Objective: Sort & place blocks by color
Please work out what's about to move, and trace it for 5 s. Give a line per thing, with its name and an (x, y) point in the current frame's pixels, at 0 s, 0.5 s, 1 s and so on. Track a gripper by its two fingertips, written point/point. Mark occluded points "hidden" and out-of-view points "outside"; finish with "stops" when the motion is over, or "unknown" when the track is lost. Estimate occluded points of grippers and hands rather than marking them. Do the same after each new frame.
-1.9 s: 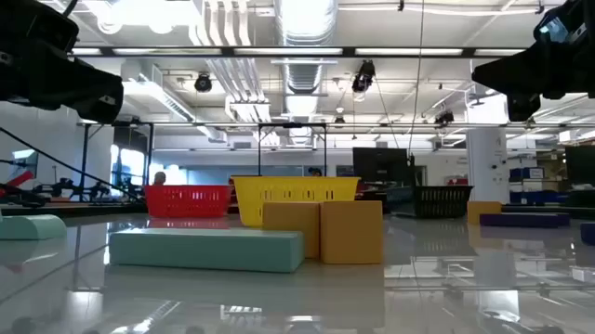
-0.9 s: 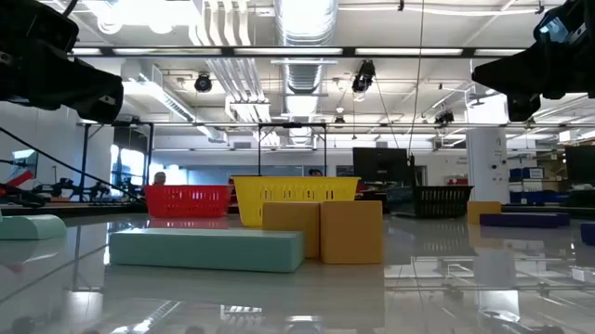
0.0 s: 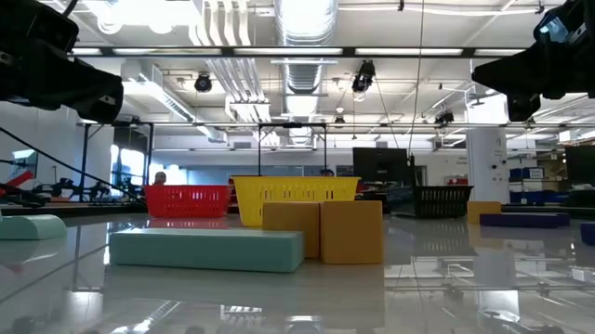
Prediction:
robot's left gripper: (114, 95)/(114, 95) (114, 95)/(114, 95) (120, 52)/(120, 52) (134, 10)/(134, 10) (140, 10)/(140, 10) (139, 8)/(139, 8) outside outside stops
robot's right gripper: (475, 85)/(474, 87) (475, 85)/(474, 87) (472, 67)/(471, 69) (463, 67)/(463, 69) (453, 51)/(452, 54) (436, 61)/(437, 63) (447, 104)/(449, 105) (515, 150)/(517, 151) (525, 170)/(531, 170) (528, 204)/(537, 198) (527, 222)/(533, 215)

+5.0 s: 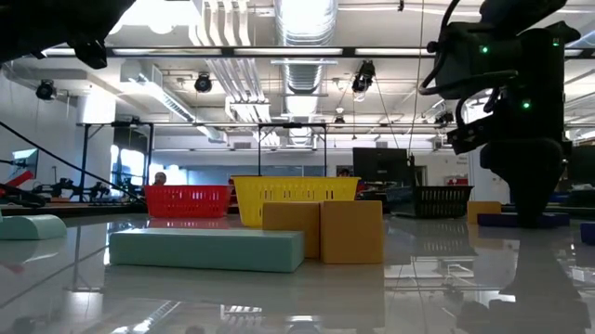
purple rectangular block: (517, 221) (512, 221) (473, 163) (403, 156) (333, 149) hidden hidden hidden hidden hidden hidden
robot's left gripper: (139, 3)/(139, 3) (139, 3)/(139, 3) (139, 3)/(139, 3) (141, 5)/(141, 5) (141, 5)/(141, 5) (142, 7)/(142, 7) (143, 8)/(143, 8) (146, 13)/(146, 13) (159, 17)/(159, 17) (188, 18)/(188, 18) (98, 83)/(98, 83)
robot's right gripper: (527, 222)/(533, 215) (524, 216)/(528, 213) (483, 155)/(487, 155) (417, 121)/(418, 122) (347, 132)/(346, 133) (322, 176)/(321, 176) (319, 188)/(317, 186) (327, 153)/(325, 154) (310, 97)/(308, 101) (350, 42)/(348, 44) (374, 25)/(372, 27)

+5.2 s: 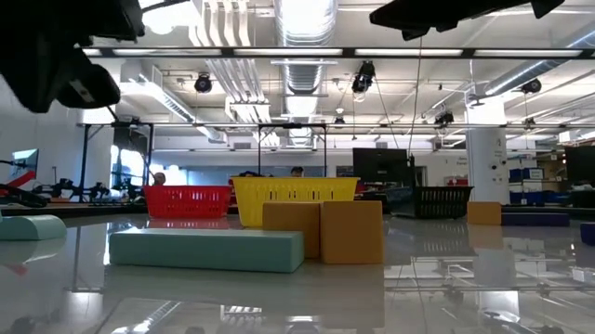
teal rounded block: (31, 227) (31, 227) (31, 227) (32, 227) (42, 215) (69, 151) (139, 152) (180, 152) hidden hidden hidden
robot's left gripper: (34, 105)/(34, 105) (7, 161)/outside (54, 209)/outside (60, 229)/(8, 237) (45, 230)/(22, 233) (87, 155)/(68, 150) (169, 140)/(162, 138) (189, 168)/(185, 169) (193, 195)/(189, 196) (196, 190)/(190, 193) (210, 142)/(207, 143)
robot's right gripper: (376, 17)/(375, 19) (379, 21)/(378, 22) (378, 25)/(377, 26) (378, 35)/(377, 36) (378, 35)/(377, 36) (379, 37)/(378, 38) stops

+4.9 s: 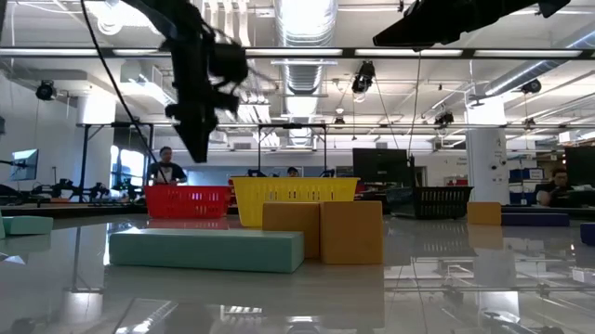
orange block: (484, 212) (484, 212) (484, 212) (484, 212) (484, 212) (484, 212) (484, 212) (484, 212) (483, 213) (477, 213) (430, 157)
robot's left gripper: (201, 156)/(197, 157) (251, 74)/(252, 70) (259, 34)/(262, 25) (240, 42)/(241, 35) (221, 59)/(219, 55) (206, 77)/(203, 75) (204, 81)/(201, 79) (206, 75)/(203, 73) stops
robot's right gripper: (379, 40)/(378, 41) (379, 41)/(378, 43) (399, 92)/(400, 94) (452, 123)/(454, 124) (472, 145)/(480, 144) (462, 165)/(488, 161) (460, 192)/(487, 184) (456, 196)/(483, 189) (459, 207)/(483, 200) (460, 203)/(472, 200) (415, 143)/(425, 142)

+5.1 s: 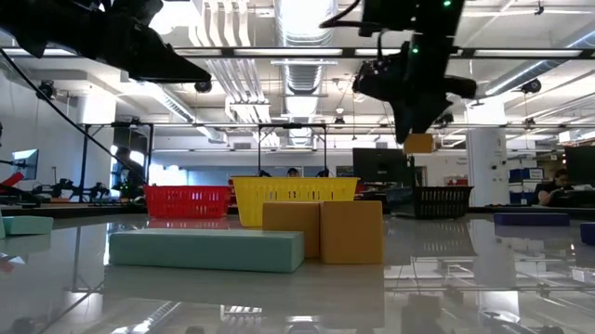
teal flat block: (26, 225) (26, 225) (26, 225) (26, 225) (26, 225) (26, 225) (26, 225) (26, 225) (34, 225) (77, 198) (139, 154)
orange block: (418, 143) (420, 178) hidden hidden hidden hidden hidden hidden hidden hidden hidden
robot's left gripper: (207, 75)/(204, 73) (207, 75)/(204, 73) (207, 75)/(204, 73) (208, 76)/(207, 69) (166, 156)/(172, 145) (36, 196)/outside (43, 201)/(4, 201) (36, 216)/outside (32, 227)/outside (36, 219)/(14, 221) (118, 148)/(107, 145)
robot's right gripper: (405, 137)/(414, 135) (410, 170)/(419, 169) (415, 185)/(427, 183) (395, 158)/(409, 158) (390, 114)/(401, 113) (388, 116)/(399, 115) (386, 122)/(397, 120) (386, 122)/(397, 120) (386, 123)/(397, 120) (389, 125)/(400, 123) (392, 126)/(401, 123)

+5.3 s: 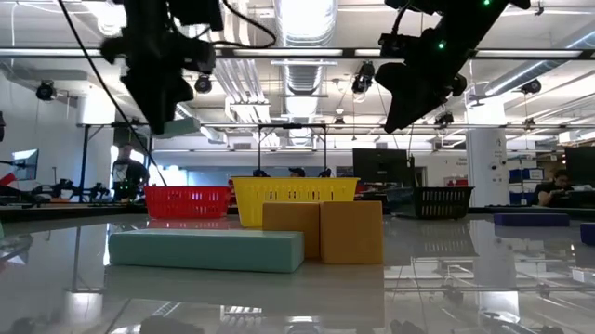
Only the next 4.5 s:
teal flat block: (176, 128) (190, 153) hidden hidden hidden hidden hidden hidden hidden hidden
robot's left gripper: (166, 134)/(161, 131) (179, 155)/(178, 155) (176, 183)/(172, 186) (185, 154)/(184, 157) (231, 81)/(230, 75) (235, 54)/(235, 43) (234, 58)/(233, 47) (233, 58)/(233, 48) (234, 59)/(233, 48) (238, 36)/(238, 21)
robot's right gripper: (392, 126)/(402, 123) (393, 127)/(403, 124) (395, 130)/(405, 127) (395, 134)/(404, 131) (415, 113)/(419, 127) (554, 104)/(562, 117) outside outside outside outside

